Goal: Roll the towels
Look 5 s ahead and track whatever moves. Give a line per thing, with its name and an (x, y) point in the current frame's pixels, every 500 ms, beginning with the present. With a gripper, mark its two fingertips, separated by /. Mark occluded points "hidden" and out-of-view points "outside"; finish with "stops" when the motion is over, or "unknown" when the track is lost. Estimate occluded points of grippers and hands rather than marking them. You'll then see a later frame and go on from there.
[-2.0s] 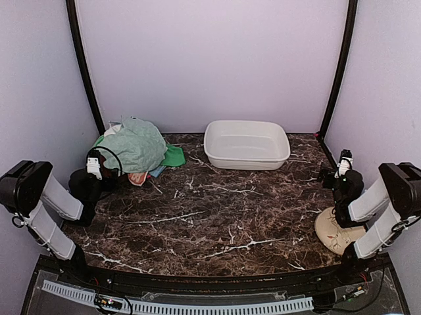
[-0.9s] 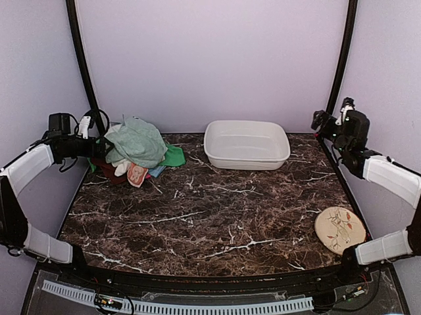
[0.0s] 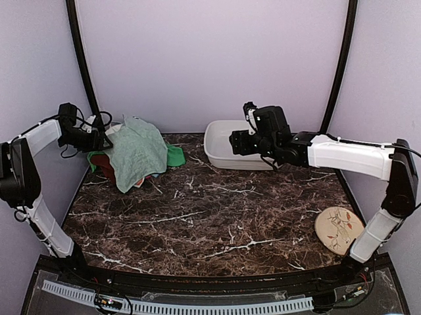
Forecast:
mint green panda towel: (136, 152) (136, 152) (136, 152) (136, 152) (136, 152) (136, 152) (137, 153) (138, 154) (140, 157) (144, 162) (148, 167)
robot's left gripper: (100, 147)/(112, 145) (104, 149)/(110, 147) (108, 144)/(108, 144) (99, 134)/(105, 132) (103, 151)/(111, 148) (110, 146)/(111, 145) (104, 142)/(110, 139) (107, 147)/(113, 143) (115, 147)/(115, 147) (112, 131)/(119, 129) (120, 145)/(127, 146)
robot's right gripper: (229, 140)/(250, 136) (215, 134)/(232, 131) (211, 128)/(226, 125) (211, 128)/(227, 124) (210, 130)/(226, 125) (211, 130)/(224, 126) (211, 130)/(223, 126) (210, 127)/(222, 124) (210, 126)/(220, 123) stops

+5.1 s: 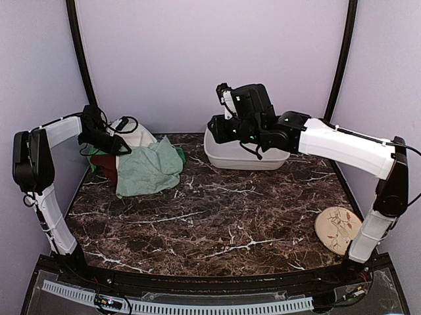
mint green panda towel: (149, 168) (150, 171) (150, 175) (148, 178) (148, 179) (148, 181) (149, 184) (150, 185) (172, 198) (199, 214) (213, 222)
orange patterned towel: hidden hidden hidden hidden hidden hidden hidden (140, 175) (148, 176) (157, 177) (161, 178)
robot's left gripper: (128, 151)/(131, 152) (130, 142)/(130, 143) (126, 139)/(132, 141) (110, 146)/(117, 145) (113, 146)/(121, 145) (111, 146)/(120, 145) (103, 127)/(114, 127) (102, 136)/(112, 137) (99, 137)/(109, 139) (112, 142)/(121, 146) (163, 165)/(169, 175)
robot's right gripper: (208, 126)/(218, 124) (209, 128)/(218, 125) (173, 137)/(191, 130) (139, 168)/(151, 152) (146, 173)/(147, 170) (156, 150)/(157, 150) (186, 145)/(197, 138) (137, 206)/(153, 194) (163, 200)/(163, 199) (223, 210)/(224, 210) (254, 213)/(273, 211)

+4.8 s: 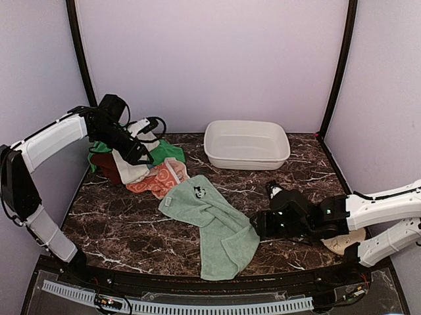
mint green panda towel: (213, 222) (213, 222) (214, 222) (220, 224) (220, 224) (220, 224) (220, 224) (222, 225) (222, 224) (220, 215) (214, 200)
robot's left gripper: (146, 154)/(153, 162) (169, 181)/(175, 190) (162, 163)/(170, 171) (166, 151)/(174, 160) (165, 177)/(171, 185) (163, 157)/(171, 165) (193, 165)/(200, 174) (199, 175)/(205, 182) (204, 176)/(206, 179) (194, 167)/(194, 167) (157, 139)/(158, 139)
robot's right gripper: (251, 220)/(267, 217) (230, 221)/(244, 218) (239, 246)/(251, 245) (262, 235)/(277, 233) (227, 253)/(243, 245) (235, 247)/(238, 245) (248, 242)/(249, 241) (261, 236)/(261, 236) (266, 231)/(266, 231) (276, 220)/(276, 220) (288, 198)/(288, 198)

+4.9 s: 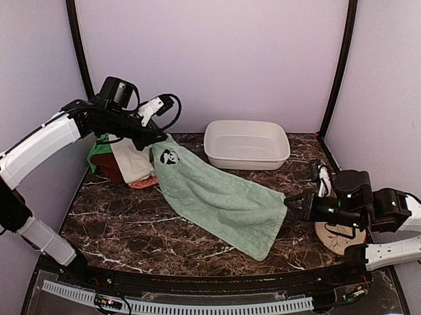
mint green panda towel: (216, 196) (203, 216) (208, 231) (208, 230) (207, 229) (207, 230) (207, 230) (207, 230) (207, 230) (207, 229) (206, 220)
robot's left gripper: (166, 137)/(166, 138) (121, 161)/(122, 162) (134, 200)/(135, 200) (145, 186)/(146, 187) (137, 179)/(143, 186) (147, 195)/(149, 201) (148, 193)/(149, 199) (149, 193)/(150, 198) (149, 195)/(149, 197) (149, 195)/(149, 198) (149, 192)/(150, 193)
robot's right gripper: (286, 201)/(286, 201) (291, 204)/(291, 204) (283, 207)/(283, 207) (274, 198)/(274, 198) (268, 187)/(279, 186) (264, 202)/(274, 199) (265, 203)/(274, 200) (265, 200)/(274, 196) (265, 201)/(273, 198) (269, 207)/(274, 205) (268, 194)/(268, 194)

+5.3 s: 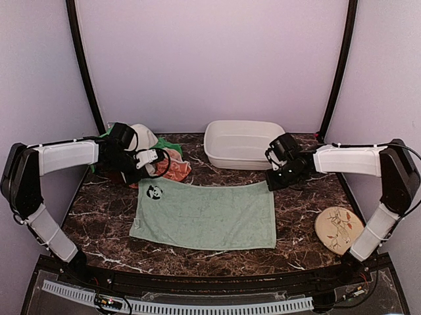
mint green panda towel: (205, 215) (205, 218) (202, 225) (203, 229) (204, 232) stops
robot's left gripper: (148, 176)/(148, 177) (143, 186)/(143, 187) (139, 193)/(139, 193) (137, 207)/(137, 208) (137, 217)/(137, 217) (134, 227)/(134, 227) (131, 229)/(133, 238) (137, 209)/(138, 219) (139, 216)/(141, 225) (142, 195)/(145, 206) (137, 219)/(139, 229)
robot's right gripper: (271, 184)/(271, 184) (278, 190)/(278, 190) (275, 217)/(276, 217) (281, 222)/(281, 222) (281, 233)/(282, 232) (282, 240)/(282, 240) (276, 249)/(289, 244) (267, 227)/(277, 225) (272, 235)/(279, 235) (270, 221)/(284, 221) (270, 232)/(282, 231)

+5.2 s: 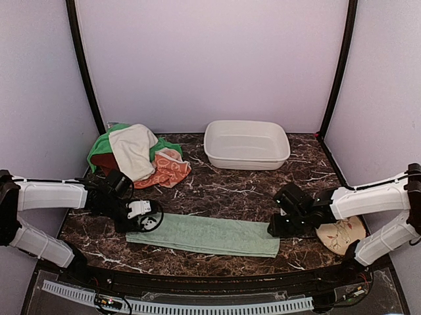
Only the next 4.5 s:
mint green panda towel: (203, 235) (209, 234) (229, 227) (210, 228) (199, 228) (192, 227) (191, 229) (190, 230) (193, 230) (198, 230)
robot's left gripper: (137, 220)/(139, 230) (144, 222)/(146, 233) (148, 194)/(152, 207) (130, 202)/(135, 212) (129, 205)/(134, 216) (129, 205)/(133, 216) (128, 204)/(133, 216) (130, 198)/(135, 209) (159, 212)/(162, 224) (161, 217)/(163, 230)
robot's right gripper: (268, 231)/(278, 230) (279, 224)/(279, 224) (293, 203)/(293, 203) (232, 207)/(232, 206) (191, 209)/(191, 209) (171, 208)/(171, 208) (161, 219)/(170, 221) (170, 209)/(182, 213) (200, 220)/(210, 223) (210, 218)/(219, 221)

